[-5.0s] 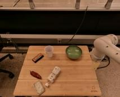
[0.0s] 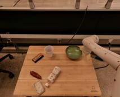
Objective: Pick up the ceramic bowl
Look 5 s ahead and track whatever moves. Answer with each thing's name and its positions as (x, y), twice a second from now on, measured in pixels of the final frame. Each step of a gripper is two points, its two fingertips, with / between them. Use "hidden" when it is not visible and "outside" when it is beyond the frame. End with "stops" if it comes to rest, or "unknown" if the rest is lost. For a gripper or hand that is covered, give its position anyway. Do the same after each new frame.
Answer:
green ceramic bowl: (74, 52) (74, 52) (75, 52) (75, 52) (76, 51) (76, 51) (77, 51) (77, 51) (77, 51) (76, 52) (76, 52)
robot's right gripper: (87, 61)/(80, 51) (87, 61)/(80, 52) (86, 61)/(79, 52) (86, 61)/(79, 53) (85, 60)/(80, 55) (84, 57)/(82, 56) (84, 56)/(83, 55) (84, 55)/(83, 54) (83, 54)/(82, 54) (83, 53)/(82, 53) (83, 53)/(82, 52)

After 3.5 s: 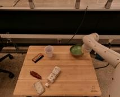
green ceramic bowl: (77, 51) (77, 51) (76, 52) (76, 52) (77, 53) stops
robot's right gripper: (84, 55)/(83, 54) (83, 54)/(82, 54) (83, 53)/(82, 53) (83, 53)/(82, 52) (83, 52)/(82, 52) (86, 54)/(82, 51) (89, 57)/(80, 50) (89, 61)/(77, 53) (89, 63)/(76, 55) (85, 62)/(78, 58) (82, 60)/(81, 59)

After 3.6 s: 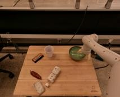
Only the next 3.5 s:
green ceramic bowl: (77, 53) (77, 53) (77, 53) (76, 54) (75, 54) (75, 54) (75, 54) (76, 53)
robot's right gripper: (89, 61)/(77, 53) (88, 63)/(76, 56) (85, 62)/(78, 58) (82, 60)/(81, 59) (82, 59)/(82, 59) (82, 58)/(82, 58) (83, 57)/(82, 56) (83, 55)/(82, 55)

